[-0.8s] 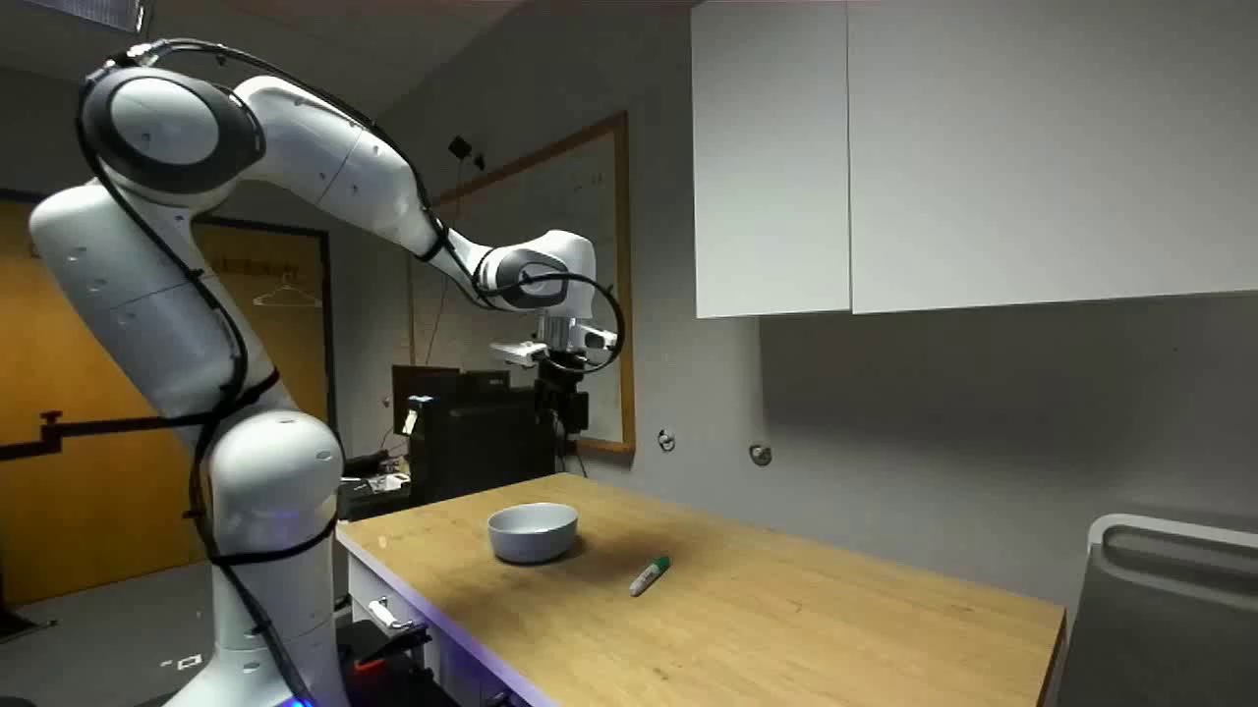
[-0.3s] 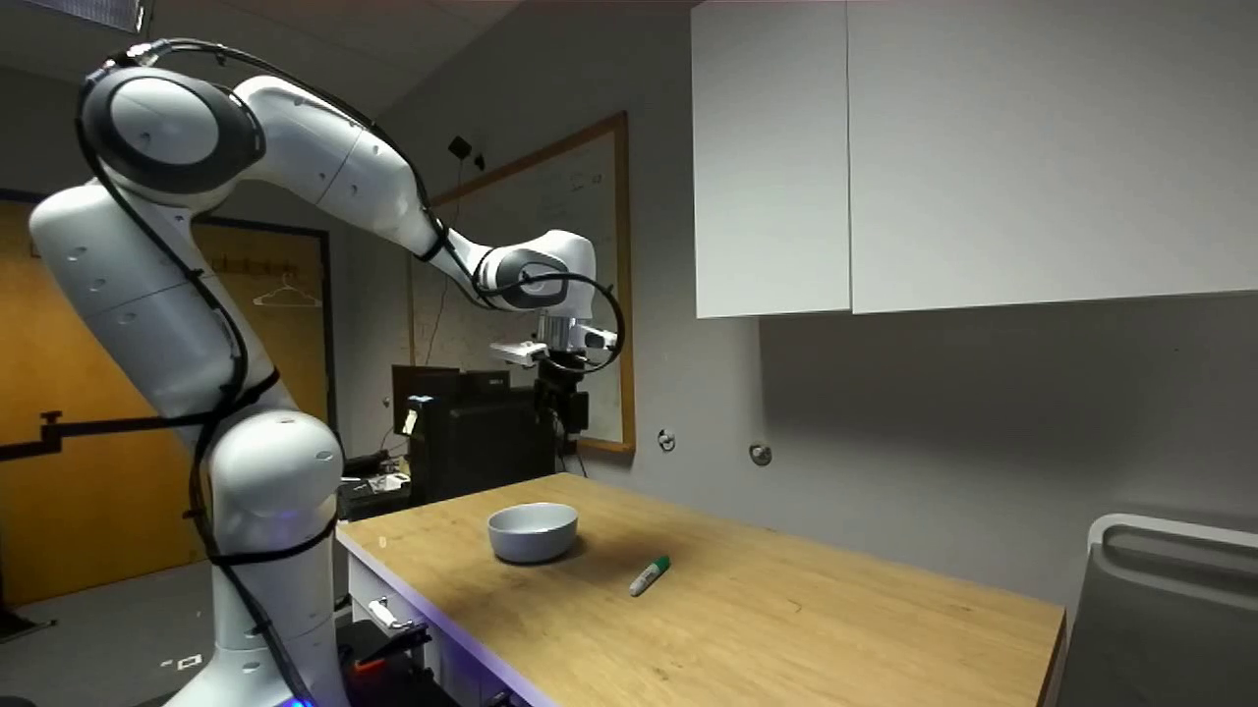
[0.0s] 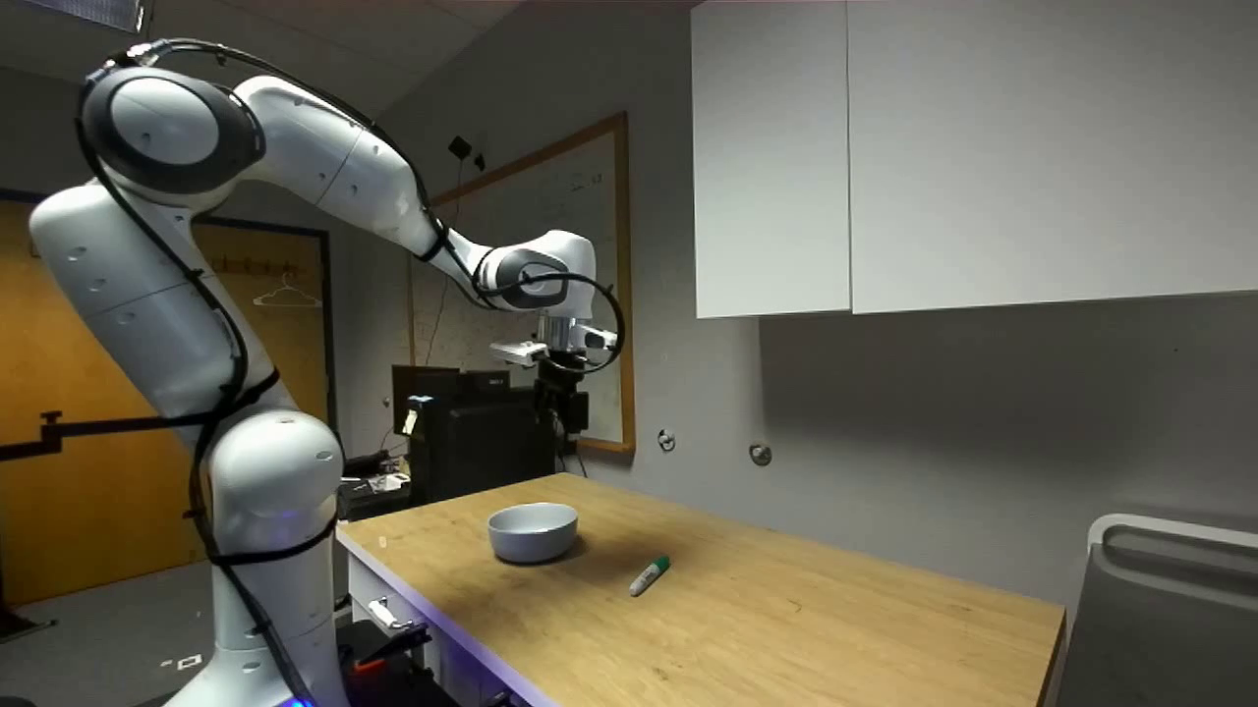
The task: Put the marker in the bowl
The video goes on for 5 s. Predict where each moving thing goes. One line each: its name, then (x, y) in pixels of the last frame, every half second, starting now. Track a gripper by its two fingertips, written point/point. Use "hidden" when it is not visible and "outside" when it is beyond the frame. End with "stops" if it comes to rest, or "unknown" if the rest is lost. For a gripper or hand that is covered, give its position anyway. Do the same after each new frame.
green-capped marker: (649, 575) (649, 575) (649, 575) (649, 575) (649, 575) (650, 576) (659, 576) (668, 577) (678, 548) (662, 486) (620, 472)
gripper: (569, 453)/(544, 439) (578, 457)/(551, 443) (623, 471)/(590, 456) (656, 493)/(624, 477) (666, 542)/(633, 523) (672, 585)/(638, 563) (671, 598)/(645, 581) (663, 591)/(657, 587) (667, 569)/(662, 566) (650, 489)/(647, 487) (603, 476)/(604, 474)

